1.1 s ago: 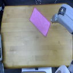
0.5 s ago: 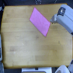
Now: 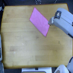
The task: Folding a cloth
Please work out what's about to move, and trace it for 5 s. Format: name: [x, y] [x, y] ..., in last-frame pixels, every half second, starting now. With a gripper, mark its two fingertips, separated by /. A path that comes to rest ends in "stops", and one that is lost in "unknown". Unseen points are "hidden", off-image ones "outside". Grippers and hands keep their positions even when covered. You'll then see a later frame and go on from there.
pink cloth: [40, 22] [40, 22] [40, 22] [40, 22] [40, 22] [40, 22] [40, 22] [41, 22] [42, 22] [42, 21] [40, 20]
robot gripper: [50, 25]/[56, 25] [47, 26]/[53, 26] [46, 27]/[51, 27] [44, 29]/[50, 29] [44, 29]/[50, 29] [45, 30]/[51, 30] [46, 30]/[50, 30] [47, 30]/[49, 30] [48, 29]/[49, 29] [48, 27]/[49, 26] [46, 23]/[47, 22]

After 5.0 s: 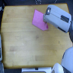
pink cloth: [40, 20] [38, 18] [35, 17] [34, 16] [33, 16] stops
robot gripper: [46, 23]/[47, 22] [40, 20]/[41, 20] [35, 17]/[36, 17] [32, 17]/[33, 16] [30, 17]/[32, 17] [29, 16]/[33, 16] [28, 15]/[34, 15] [28, 14]/[34, 14] [29, 11]/[35, 12] [32, 7]/[39, 7] [38, 3]/[46, 4]

